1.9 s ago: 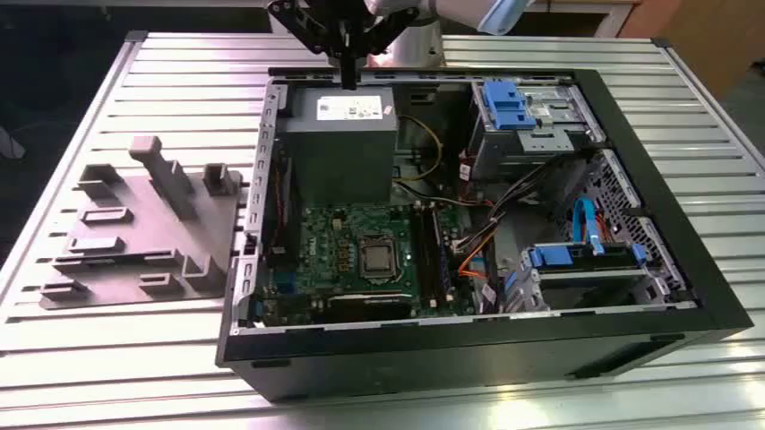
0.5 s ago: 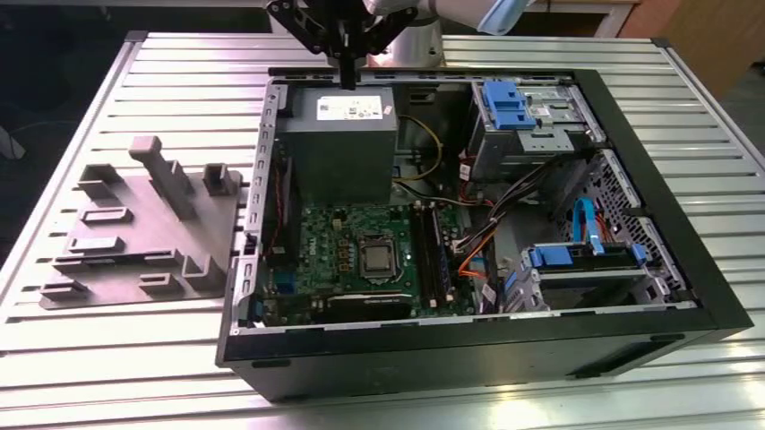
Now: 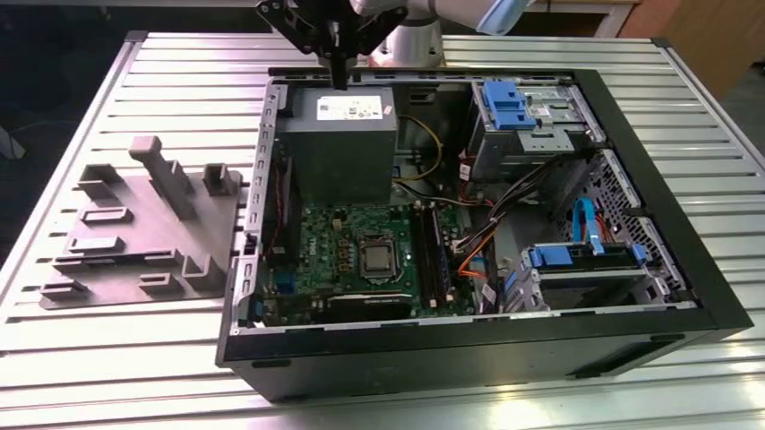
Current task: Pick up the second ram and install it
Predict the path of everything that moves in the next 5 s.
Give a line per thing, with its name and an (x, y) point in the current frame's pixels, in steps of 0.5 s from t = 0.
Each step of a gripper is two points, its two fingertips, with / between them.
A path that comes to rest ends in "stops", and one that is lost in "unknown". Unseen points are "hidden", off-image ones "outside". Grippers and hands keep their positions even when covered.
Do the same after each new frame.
gripper: (338, 107)/(338, 107) (328, 108)/(328, 108) (320, 109)/(320, 109) (310, 110)/(310, 110) (301, 111)/(301, 111) (294, 112)/(294, 112) (287, 113)/(287, 113) (280, 114)/(280, 114) (270, 114)/(269, 114) (259, 115)/(258, 115) (248, 116)/(248, 116)

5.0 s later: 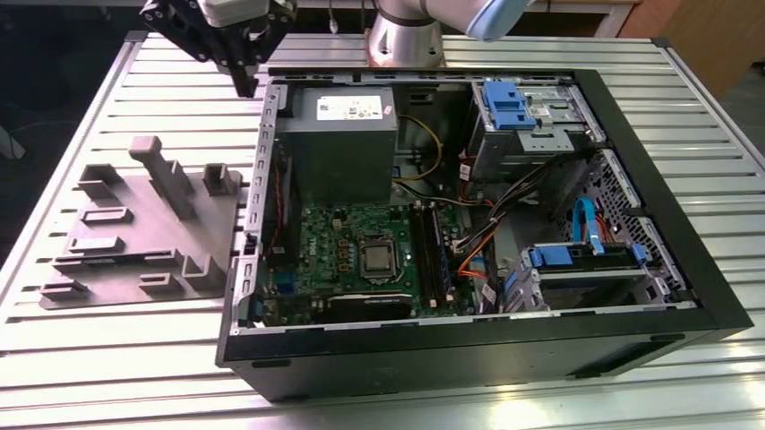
gripper: (248, 116)/(248, 116) (236, 117)/(236, 117) (221, 118)/(221, 118) (210, 119)/(210, 119) (200, 121)/(200, 121) (191, 122)/(191, 122) (181, 124)/(181, 124) (171, 127)/(170, 127) (160, 129)/(160, 129) (150, 132)/(150, 132) (139, 135)/(139, 135)

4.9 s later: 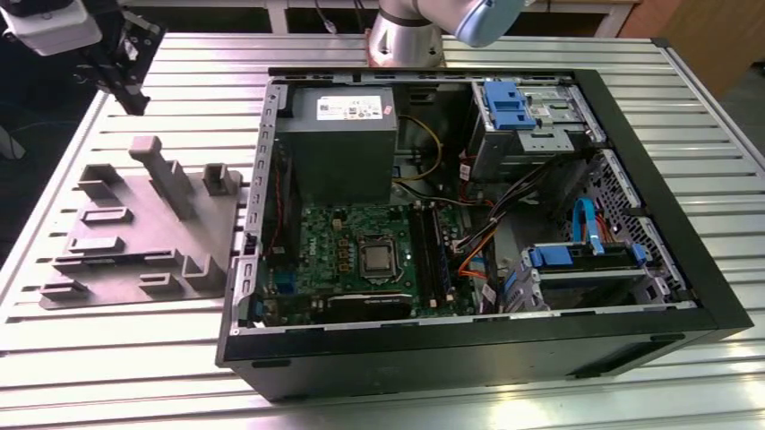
gripper: (141, 135)/(141, 135) (131, 138)/(131, 138) (123, 143)/(122, 143) (116, 149)/(116, 149) (110, 157)/(110, 157) (105, 164)/(105, 164) (99, 171)/(99, 171) (93, 178)/(93, 178) (88, 185)/(88, 185) (86, 192)/(86, 192) (87, 200)/(87, 200)

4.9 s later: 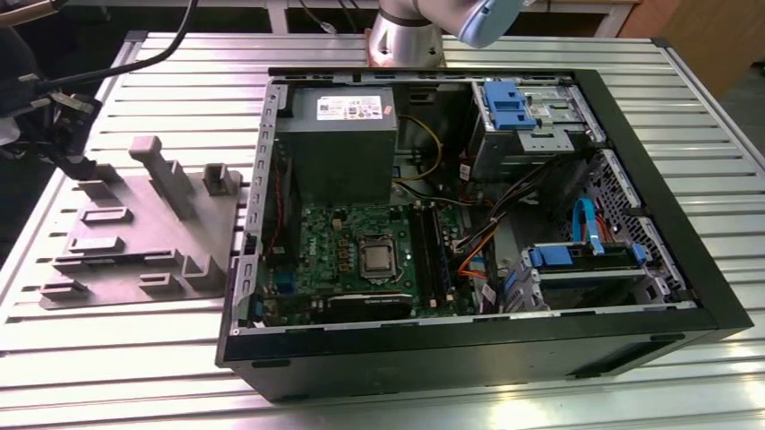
gripper: (87, 198)/(87, 198) (88, 205)/(88, 205) (88, 207)/(88, 207) (89, 208)/(88, 208) (91, 215)/(91, 215) (93, 220)/(93, 220) (95, 226)/(95, 226) (98, 233)/(98, 233) stops

